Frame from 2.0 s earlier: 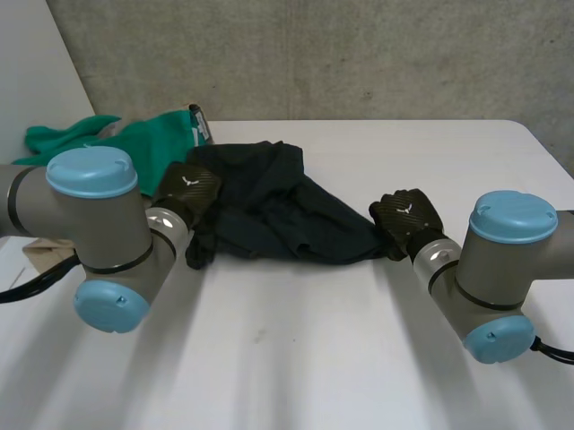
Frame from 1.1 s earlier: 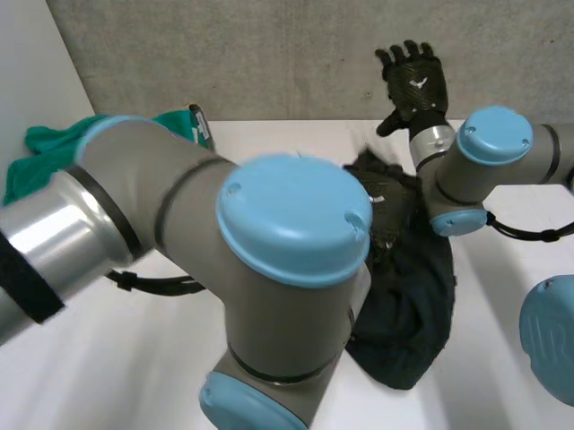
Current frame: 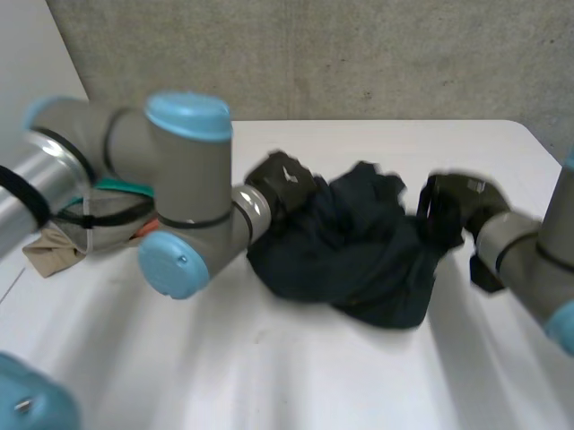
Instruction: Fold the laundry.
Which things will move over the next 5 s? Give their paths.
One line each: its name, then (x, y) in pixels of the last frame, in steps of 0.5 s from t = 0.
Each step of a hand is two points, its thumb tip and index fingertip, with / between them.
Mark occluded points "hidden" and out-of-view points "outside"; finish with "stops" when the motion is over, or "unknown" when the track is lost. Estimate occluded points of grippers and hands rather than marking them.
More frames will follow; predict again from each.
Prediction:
dark shorts: (353, 249) (330, 213) (316, 248) (315, 246) (314, 234) (301, 220) (294, 230) (289, 244) (294, 255) (292, 256) (289, 236)
left robot hand: (307, 208)/(324, 186) (254, 211)/(271, 173) (217, 258)/(236, 185) (226, 320)/(251, 266) (206, 236)/(222, 206) (199, 193)/(212, 173) (180, 199)/(196, 177) (159, 208)/(177, 183) (170, 244)/(195, 185) (126, 285)/(156, 229) (147, 265)/(169, 233)
right robot hand: (439, 242)/(423, 220) (381, 117)/(368, 79) (380, 162)/(376, 73) (417, 311)/(400, 244) (365, 353)/(353, 280) (338, 301)/(331, 251) (399, 232)/(389, 203) (470, 168)/(456, 159) (379, 326)/(366, 246) (361, 344)/(348, 314) (428, 217)/(413, 185)

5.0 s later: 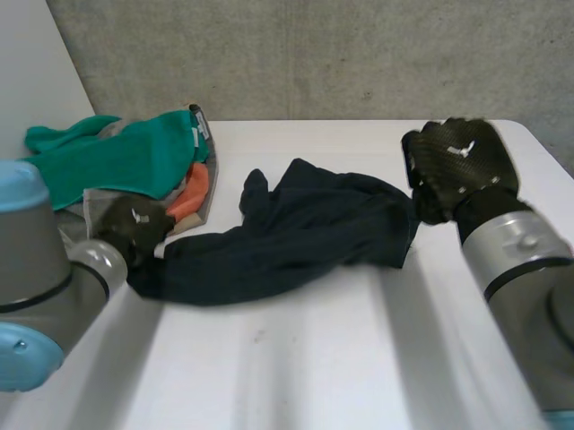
dark shorts: (289, 236) (290, 239) (292, 243) (292, 245) (290, 218) (296, 112) (323, 211) (328, 242) stops
left robot hand: (147, 265)/(169, 233) (150, 241)/(171, 211) (153, 216)/(173, 190) (151, 208)/(172, 182) (148, 211)/(170, 185) outside (211, 97)/(220, 70) (209, 119)/(215, 32) (241, 364)/(267, 305) (257, 342)/(280, 292) (271, 307)/(290, 280)
right robot hand: (428, 217)/(413, 185) (388, 269)/(376, 240) (348, 322)/(339, 294) (330, 341)/(322, 316) (339, 324)/(329, 300) outside (424, 124)/(422, 97) (415, 135)/(405, 55) (466, 291)/(428, 244) (455, 308)/(419, 269) (466, 287)/(437, 262)

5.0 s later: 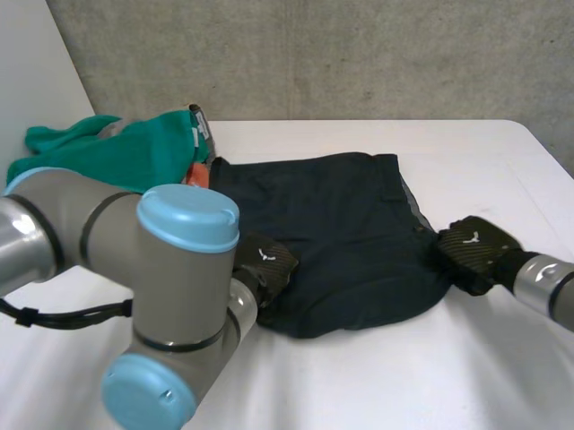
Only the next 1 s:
dark shorts: (326, 245) (338, 280) (328, 229)
left robot hand: (271, 307)/(290, 280) (252, 313)/(272, 291) (237, 187)/(248, 168)
right robot hand: (466, 287)/(437, 262) (468, 315)/(437, 288) (415, 174)/(402, 146)

